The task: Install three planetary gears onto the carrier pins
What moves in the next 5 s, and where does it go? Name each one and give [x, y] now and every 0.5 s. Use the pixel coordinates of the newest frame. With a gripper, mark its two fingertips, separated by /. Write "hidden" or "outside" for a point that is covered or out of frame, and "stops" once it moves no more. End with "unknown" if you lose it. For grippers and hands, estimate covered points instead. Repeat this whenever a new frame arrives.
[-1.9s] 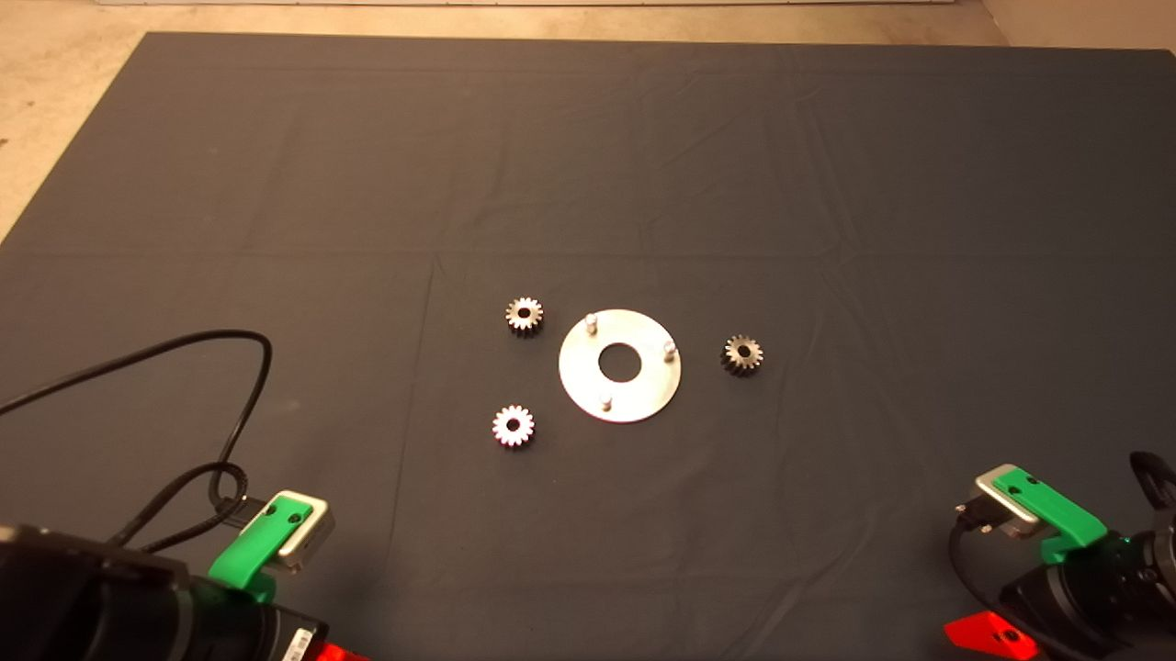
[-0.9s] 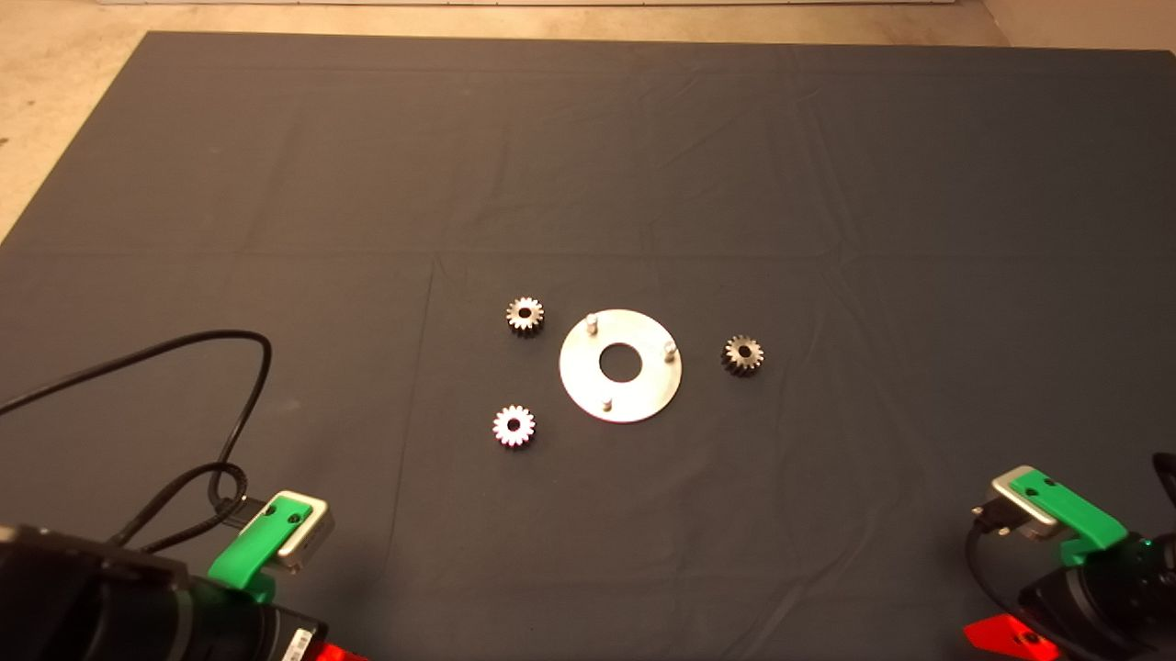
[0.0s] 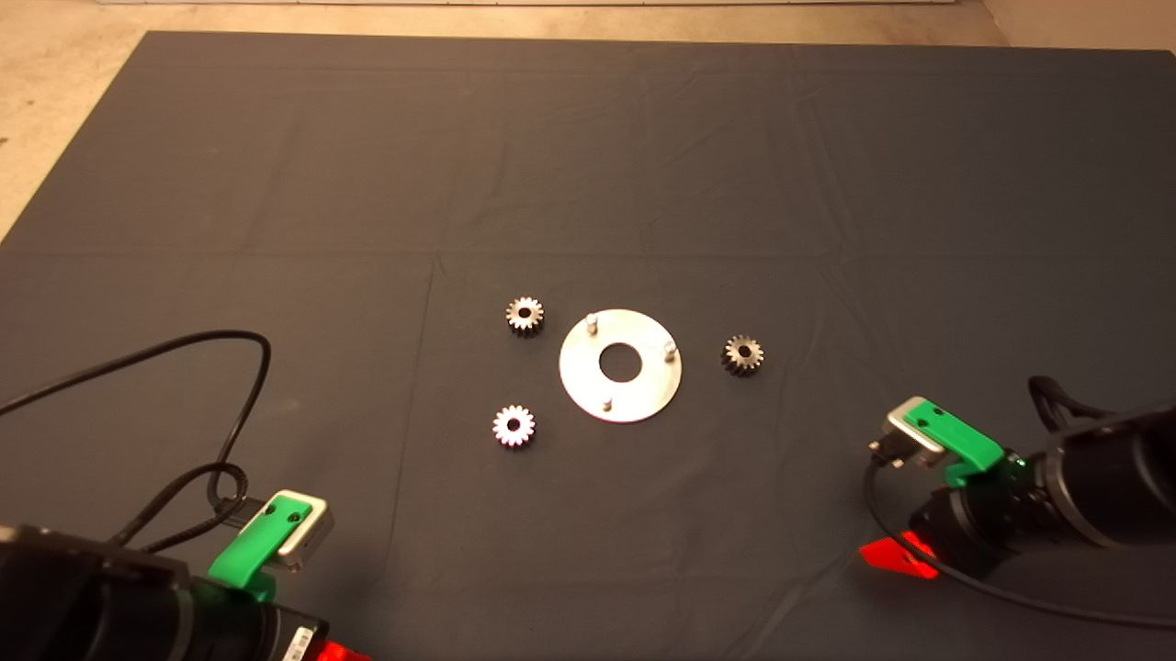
left gripper: [375, 659]/[327, 622] [385, 659]/[336, 622] [405, 659]/[354, 620] [414, 659]/[363, 619] [415, 659]/[364, 619] [415, 659]/[364, 619] [415, 659]/[364, 617] [415, 659]/[364, 617] [415, 658]/[364, 616] [415, 648]/[362, 607] [416, 646]/[363, 605]
right gripper: [858, 551]/[908, 510] [803, 454]/[844, 417] [763, 425]/[802, 387] [740, 407]/[778, 368] [728, 393]/[764, 354] [706, 382]/[749, 342] [711, 378]/[749, 341] [717, 377]/[751, 342] [723, 378]/[752, 342] stops

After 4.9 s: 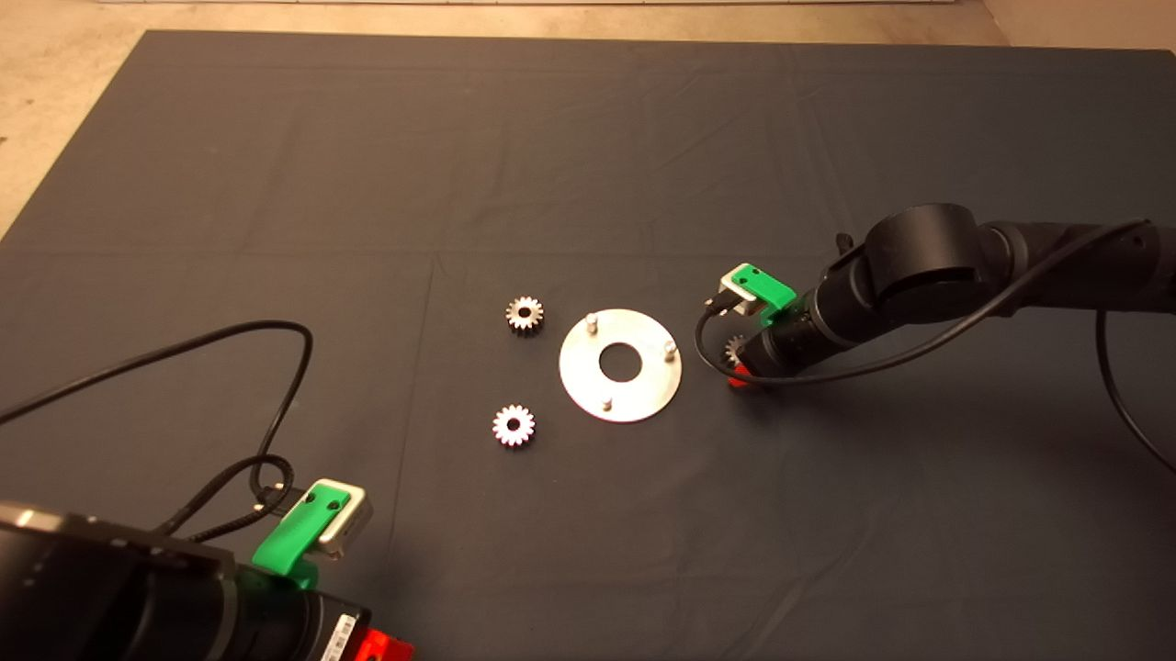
small silver gear: [742, 354] [742, 354] [741, 353] [738, 353] [735, 354] [732, 357] [725, 356] [699, 342] [677, 336] stops
left gripper: [415, 646]/[362, 606] [423, 642]/[368, 602] [432, 635]/[377, 595] [436, 631]/[380, 590] [441, 626]/[384, 586] [444, 620]/[387, 580] stops
right gripper: [729, 382]/[752, 343] [729, 376]/[750, 341] [726, 371]/[748, 340] [724, 371]/[746, 340] [722, 371]/[744, 340] [721, 372]/[741, 343] [712, 373]/[734, 342] [689, 359]/[708, 328] [668, 353]/[686, 322] stops

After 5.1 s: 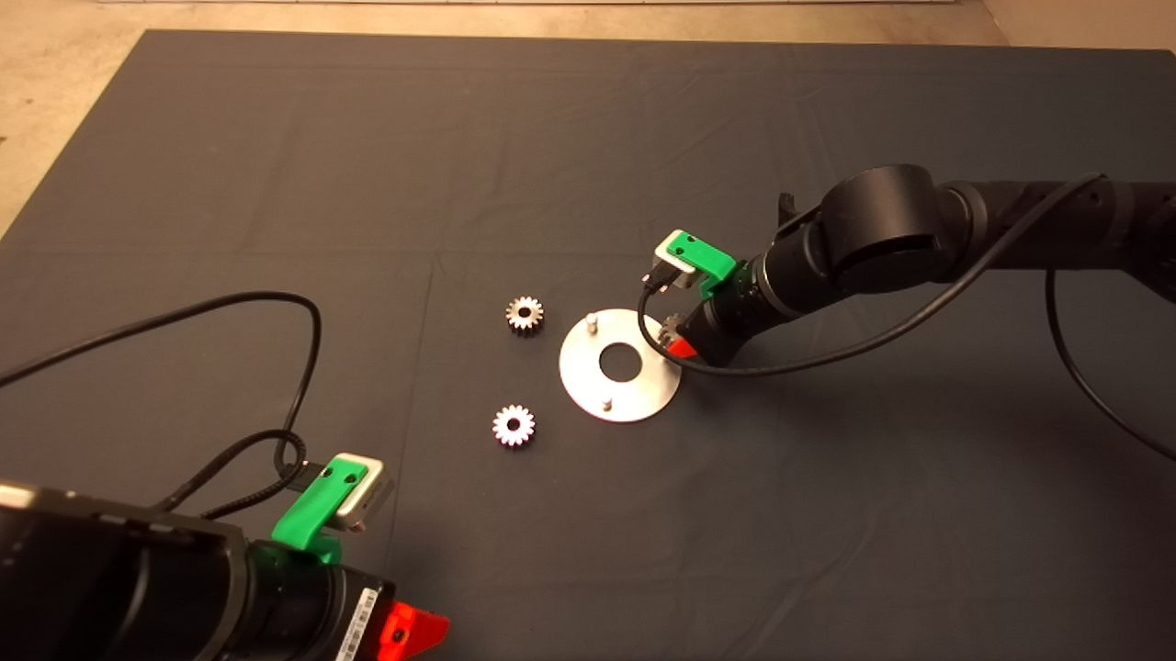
small silver gear: [676, 332] [676, 334] [675, 337] [674, 340] [673, 342] [671, 344] [671, 345] [668, 346] stops
right gripper: [667, 349]/[685, 318] [665, 351]/[685, 319] [665, 353]/[684, 322] [665, 356]/[684, 325] [664, 358]/[682, 327] [664, 360]/[681, 329] [663, 362]/[680, 330] [661, 363]/[677, 332] [659, 364]/[677, 334] [667, 377]/[690, 337] [698, 387]/[728, 336]

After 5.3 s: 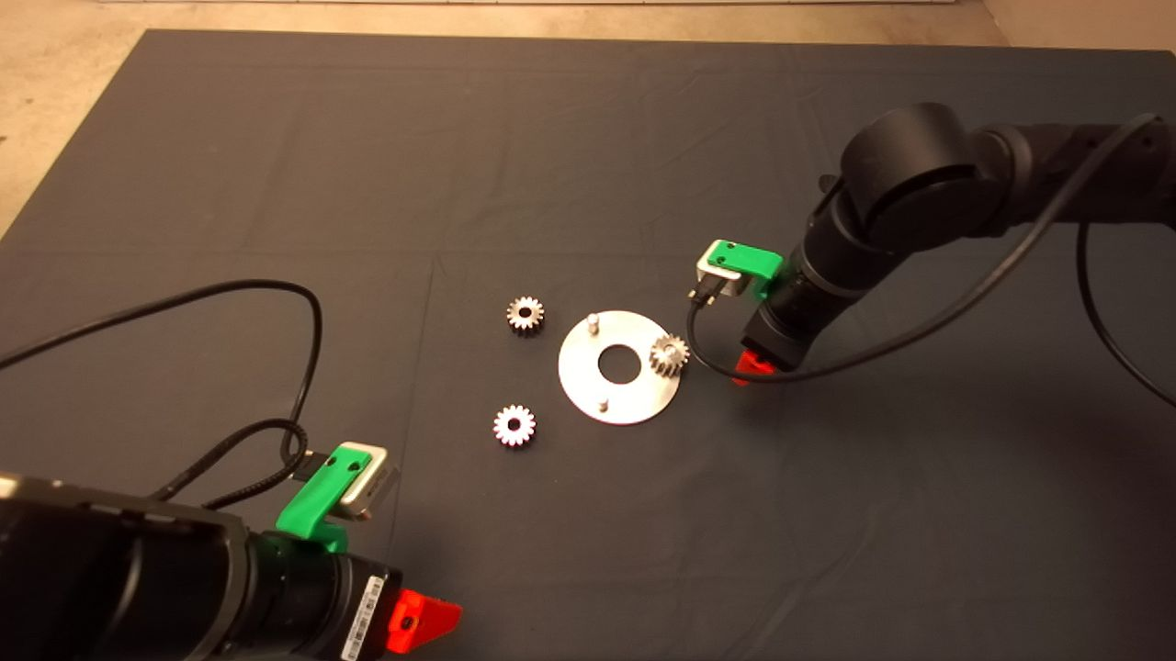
left gripper: [463, 608]/[402, 566] [455, 599]/[395, 557] [463, 579]/[402, 537] [493, 563]/[428, 519] [508, 548]/[438, 502] [512, 468]/[439, 423] [524, 441]/[448, 404] [540, 430]/[461, 402] [563, 429]/[479, 404] stops
right gripper: [733, 380]/[772, 329] [884, 464]/[934, 407] [966, 506]/[1028, 443] [972, 498]/[1037, 436] [991, 505]/[1058, 442] [1009, 511]/[1079, 453] [1012, 512]/[1082, 455] [1011, 512]/[1082, 455] [1013, 515]/[1085, 455] [1017, 516]/[1087, 454] [1026, 519]/[1096, 454]

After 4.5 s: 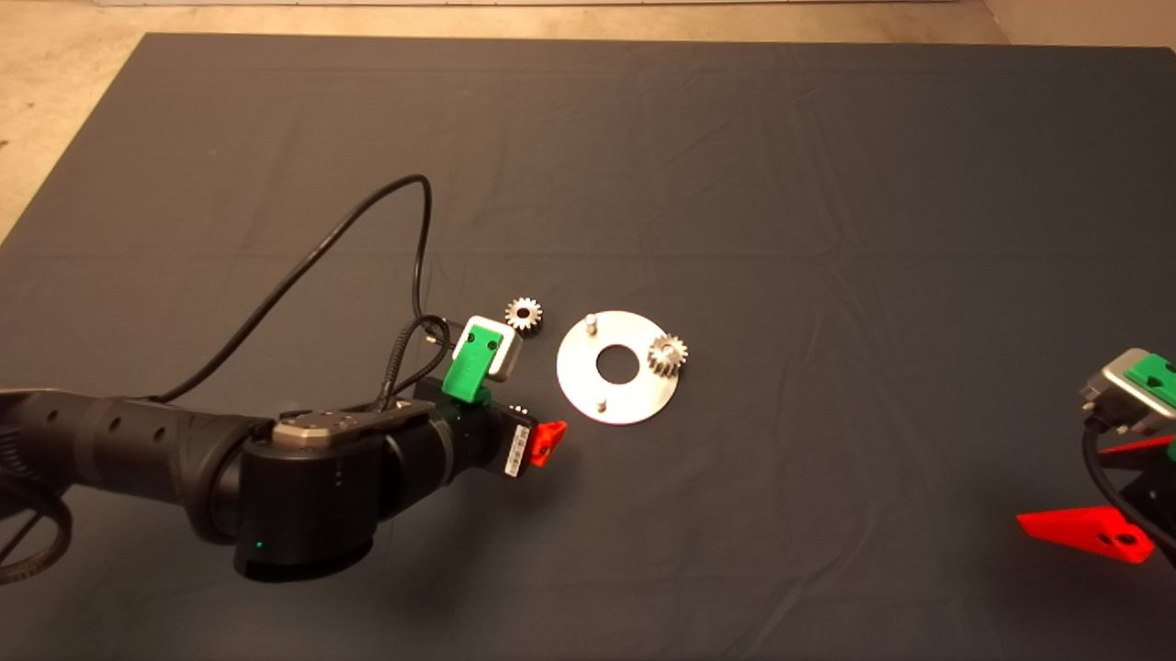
left gripper: [568, 422]/[483, 398] [567, 421]/[483, 398] [566, 420]/[483, 398] [568, 446]/[482, 412] [569, 444]/[481, 406] [570, 450]/[482, 411] [569, 454]/[483, 415] [568, 452]/[483, 413] [568, 449]/[484, 411] stops
right gripper: [1016, 516]/[1086, 454] [1025, 519]/[1095, 454] [1035, 521]/[1104, 455] [1038, 521]/[1108, 455] [1040, 521]/[1109, 455] [1040, 521]/[1110, 455] [1042, 521]/[1112, 456] [1046, 521]/[1115, 457] stops

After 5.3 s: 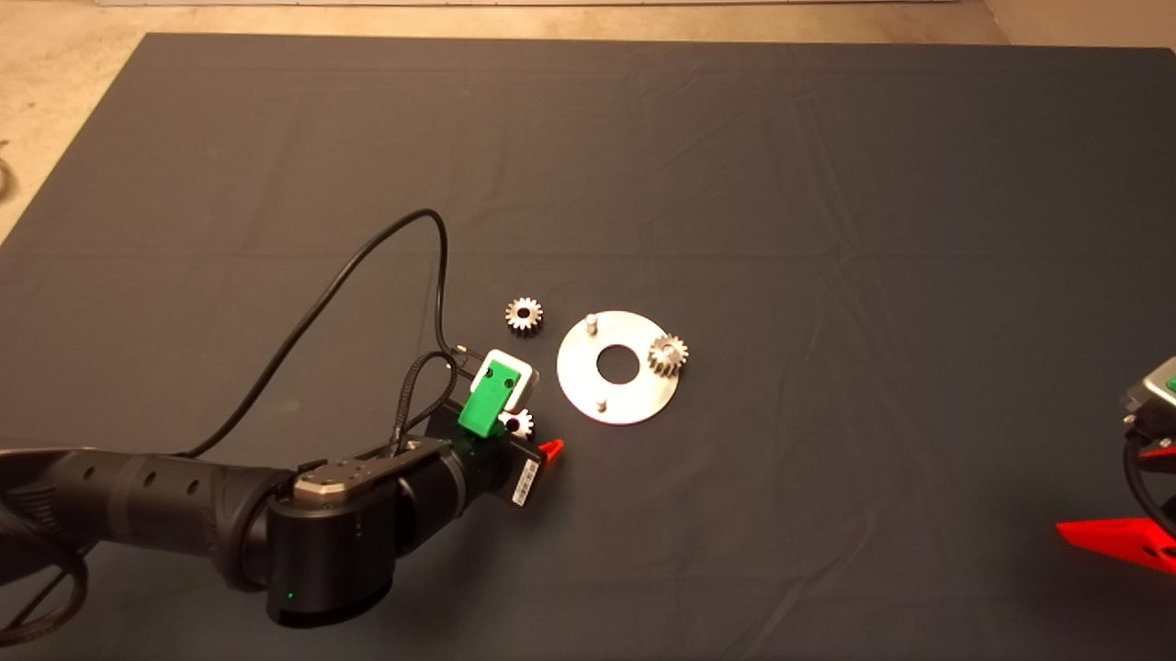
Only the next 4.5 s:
small silver gear: [514, 428] [514, 428] [514, 428] [514, 428] [518, 430] [520, 432] [520, 432] [528, 430] [545, 426] [562, 422]
left gripper: [562, 441]/[491, 409] [557, 435]/[494, 408] [552, 438]/[498, 413] [548, 439]/[502, 416] [543, 441]/[505, 420] [540, 442]/[505, 422] [540, 442]/[505, 422] [549, 441]/[513, 421] [566, 438]/[530, 418] [584, 434]/[547, 414]
right gripper: [1055, 525]/[1125, 461] [1062, 527]/[1131, 463] [1072, 530]/[1142, 465] [1083, 533]/[1153, 468] [1094, 536]/[1164, 472] stops

